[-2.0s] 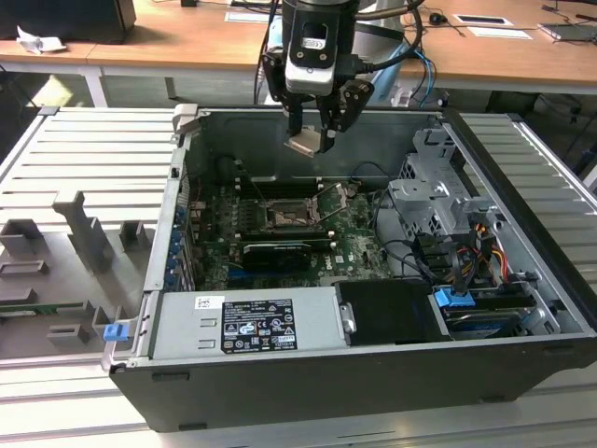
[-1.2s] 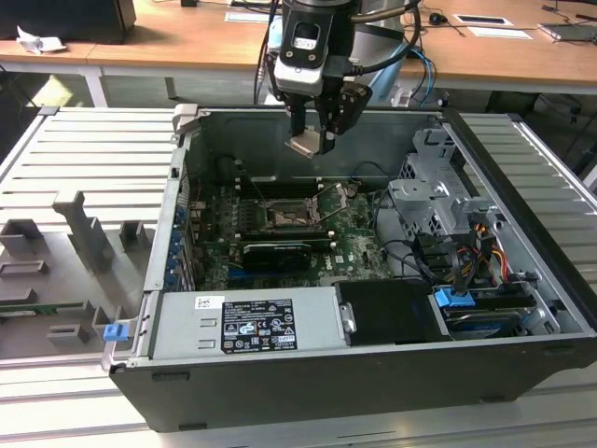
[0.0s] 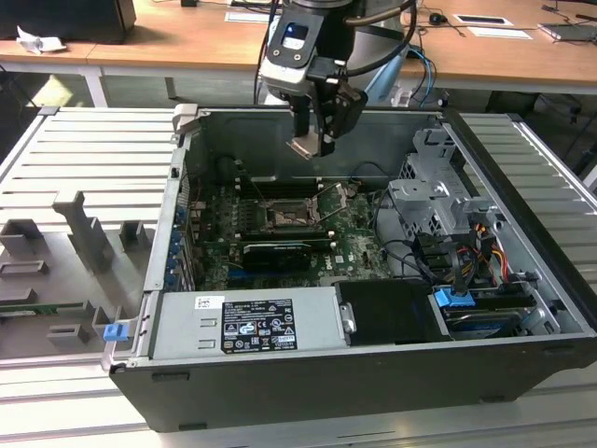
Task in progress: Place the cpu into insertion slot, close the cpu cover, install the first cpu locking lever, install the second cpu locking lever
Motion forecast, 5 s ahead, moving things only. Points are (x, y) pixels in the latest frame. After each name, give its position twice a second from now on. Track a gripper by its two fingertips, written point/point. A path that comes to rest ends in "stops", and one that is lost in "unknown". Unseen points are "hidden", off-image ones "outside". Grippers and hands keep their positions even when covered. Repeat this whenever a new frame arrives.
square silver CPU: (310, 145) (310, 145) (310, 145) (311, 146) (311, 147) (312, 149) (312, 151) (313, 152) (313, 158) (311, 164) (309, 171)
gripper: (324, 158)/(303, 141) (323, 159)/(304, 141) (323, 160)/(306, 142) (322, 161)/(307, 142) (322, 162)/(308, 143) (321, 163)/(309, 143) (321, 164)/(310, 144) (320, 167)/(311, 147) (318, 173)/(313, 152) (318, 176)/(314, 156) (314, 186)/(310, 165)

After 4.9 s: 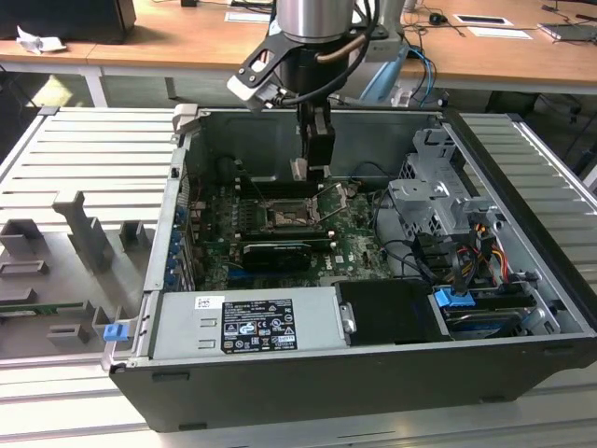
square silver CPU: (310, 169) (308, 177) (306, 184) (304, 189) (302, 193) (300, 197) (299, 199) (298, 201) (296, 202) stops
gripper: (315, 184)/(310, 164) (312, 193)/(308, 172) (311, 198)/(306, 178) (309, 204)/(305, 184) (307, 208)/(303, 187) (305, 210)/(301, 190) (302, 214)/(298, 194) (300, 214)/(296, 195) (298, 215)/(295, 196) stops

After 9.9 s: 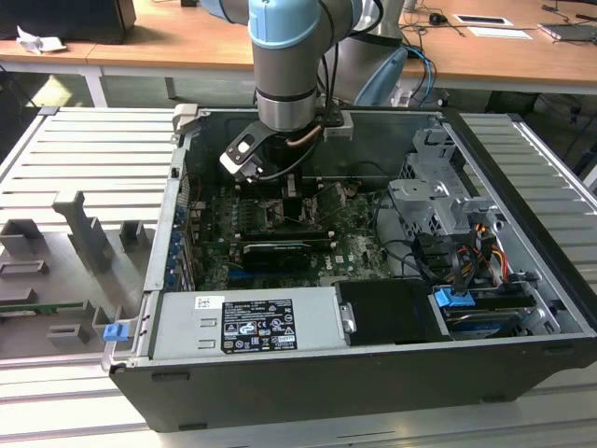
gripper: (292, 226)/(290, 208) (292, 227)/(290, 208) (292, 227)/(290, 205) (292, 224)/(290, 202) (292, 215)/(291, 210) (291, 211)/(291, 211) (291, 210)/(291, 210) (291, 209)/(291, 209) (293, 207)/(293, 207) stops

